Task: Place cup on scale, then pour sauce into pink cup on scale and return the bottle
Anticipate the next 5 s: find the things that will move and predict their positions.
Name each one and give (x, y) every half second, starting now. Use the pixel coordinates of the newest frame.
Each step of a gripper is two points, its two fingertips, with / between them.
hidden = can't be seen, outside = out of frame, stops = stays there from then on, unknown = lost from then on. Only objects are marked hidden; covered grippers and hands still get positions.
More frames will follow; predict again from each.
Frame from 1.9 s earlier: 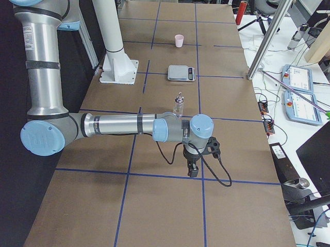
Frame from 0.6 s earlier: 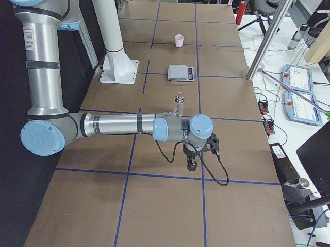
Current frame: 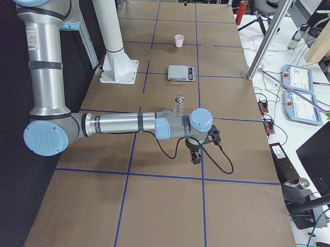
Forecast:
pink cup: (179, 41) (179, 41) (179, 41) (179, 41) (179, 41) (179, 41) (180, 41) (180, 43) (181, 50) (181, 57) (181, 62)
robot's left gripper: (188, 4)/(185, 7) (186, 22)/(184, 25) (185, 29)/(184, 33) (183, 32)/(182, 36) (181, 34)/(180, 38) (180, 36)/(179, 39) (180, 38)/(179, 39) (182, 37)/(182, 37) (185, 39)/(185, 40) (182, 53)/(182, 53) (180, 59)/(180, 60)

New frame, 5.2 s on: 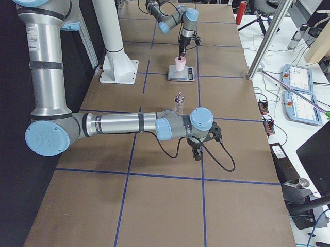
robot's left gripper: (180, 60)/(180, 60) (181, 62)/(181, 62) (180, 62)/(180, 62) (180, 61)/(180, 62) (181, 51)/(182, 54) (183, 46)/(183, 48) (184, 45)/(185, 47) (184, 45)/(185, 47) (189, 41)/(189, 43) (192, 35)/(192, 38) (192, 32)/(193, 35)
robot's right gripper: (190, 140)/(195, 156) (190, 140)/(195, 156) (190, 140)/(195, 156) (190, 139)/(196, 156) (194, 132)/(199, 147) (187, 120)/(191, 135) (171, 107)/(174, 121) (163, 101)/(165, 113) (168, 101)/(169, 112) (170, 99)/(170, 110) (172, 99)/(172, 111)

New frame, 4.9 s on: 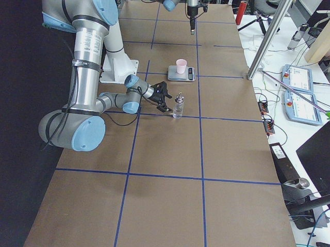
robot's left gripper: (192, 33)/(193, 35) (193, 30)/(193, 33) (192, 28)/(192, 32) (192, 27)/(193, 30) (192, 26)/(192, 29) stops
robot's right gripper: (171, 99)/(171, 110) (173, 102)/(172, 113) (174, 102)/(173, 114) (176, 102)/(175, 113) (176, 103)/(176, 114) (176, 105)/(176, 116) (176, 105)/(176, 115) (176, 105)/(176, 115) (177, 102)/(178, 112) (179, 101)/(179, 112) (180, 104)/(180, 114)

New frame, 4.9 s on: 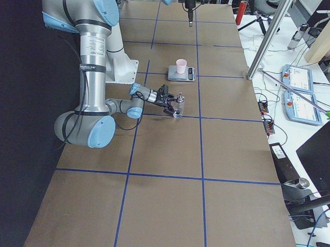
clear glass sauce bottle: (179, 106) (179, 106) (181, 105) (185, 97) (187, 89) (186, 80) (185, 77) (184, 75) (183, 73) (185, 72) (186, 71)
robot's left gripper: (191, 24)/(191, 28) (190, 23)/(191, 27) (190, 23)/(191, 27) (190, 23)/(190, 26) (189, 23)/(190, 26) (189, 22)/(189, 26) (188, 20)/(189, 23) (186, 18)/(186, 21) stops
robot's right gripper: (180, 103)/(180, 113) (182, 104)/(181, 114) (184, 105)/(184, 112) (189, 96)/(190, 103) (190, 90)/(192, 95) (189, 81)/(191, 84) (185, 78)/(188, 79) (184, 75)/(188, 73) (185, 76)/(188, 73) (186, 76)/(190, 71) (189, 75)/(193, 69)

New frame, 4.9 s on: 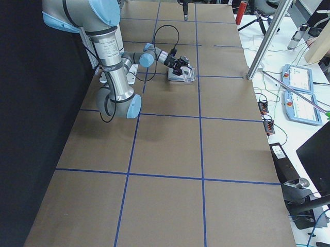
clear glass sauce bottle: (186, 72) (187, 70) (189, 68) (189, 66) (190, 65) (190, 64) (190, 65) (191, 65) (190, 67) (188, 70) (187, 76)
robot's right gripper: (188, 76)/(192, 70) (190, 76)/(194, 68) (191, 74)/(195, 65) (192, 72)/(196, 63) (193, 71)/(196, 62) (193, 71)/(196, 62) (194, 70)/(197, 60) (194, 69)/(197, 60) (193, 73)/(196, 65) (191, 75)/(194, 70) (190, 77)/(191, 77)

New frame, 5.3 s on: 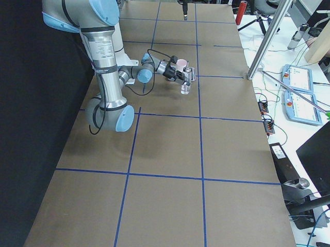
clear glass sauce bottle: (186, 80) (184, 93) (182, 100) (181, 103) stops
robot's right gripper: (190, 82)/(190, 85) (188, 94)/(187, 100) (186, 102)/(185, 108) (185, 103)/(184, 110) (185, 103)/(184, 110) (184, 103)/(184, 110) (184, 103)/(184, 110) (184, 103)/(184, 110) (183, 100)/(183, 110) (180, 99)/(180, 109) (174, 98)/(174, 108)

